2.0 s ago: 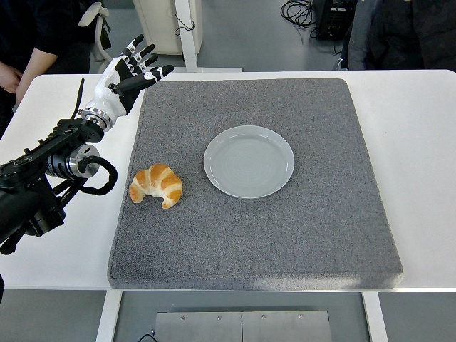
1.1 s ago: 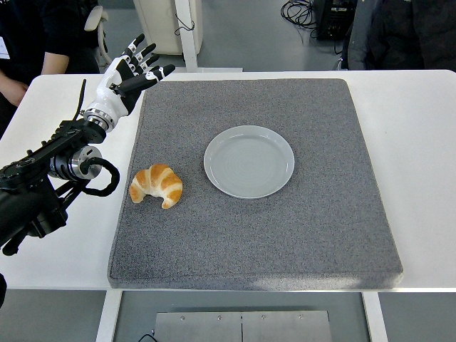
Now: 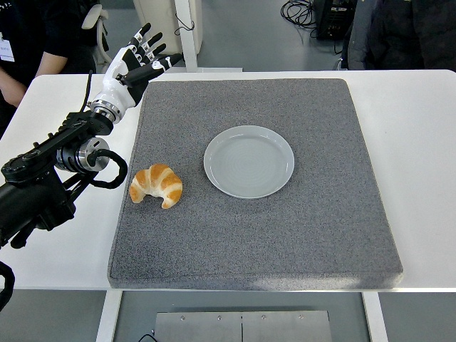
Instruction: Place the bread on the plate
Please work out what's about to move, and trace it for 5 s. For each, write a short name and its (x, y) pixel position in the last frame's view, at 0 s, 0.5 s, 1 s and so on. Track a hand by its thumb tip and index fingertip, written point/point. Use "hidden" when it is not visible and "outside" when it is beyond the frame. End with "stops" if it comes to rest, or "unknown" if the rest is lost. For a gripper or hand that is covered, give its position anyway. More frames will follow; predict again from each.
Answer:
white and black robot hand: (182, 56)/(150, 24) (184, 55)/(153, 22) (187, 44)/(157, 14) (191, 55)/(173, 16) (173, 100)/(173, 50) (165, 150)/(182, 98) (153, 186)/(174, 137) (155, 193)/(177, 144) (159, 197)/(180, 148) (164, 200)/(184, 153) (166, 202)/(186, 157)

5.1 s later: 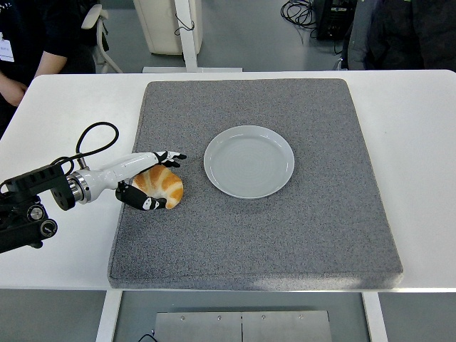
croissant: (157, 185) (157, 184) (147, 160) (122, 97) (142, 50) (227, 68) (258, 120) (245, 152) (237, 155) (240, 158) (243, 159)
white and black robot hand: (166, 202)/(187, 157) (167, 198)/(182, 176) (158, 174)/(172, 151) (134, 111)/(147, 85) (155, 65)/(170, 39) (239, 84)/(257, 61) (266, 135)/(286, 116) (253, 166)/(272, 149) (245, 168)/(262, 151) (248, 172)/(265, 154) (251, 173)/(268, 154)

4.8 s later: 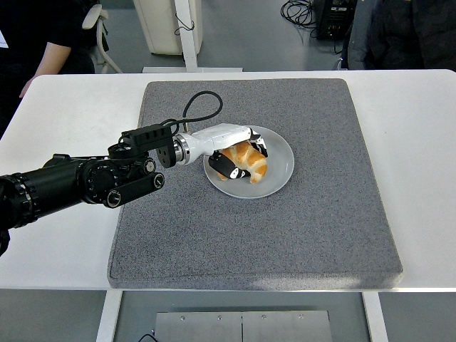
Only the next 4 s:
white and black robot hand: (250, 175)/(267, 157) (252, 171)/(269, 149) (252, 172)/(275, 136) (257, 137)/(275, 91) (245, 76)/(241, 23) (210, 41)/(192, 9) (179, 24)/(150, 4) (164, 37)/(132, 17) (166, 45)/(135, 26)

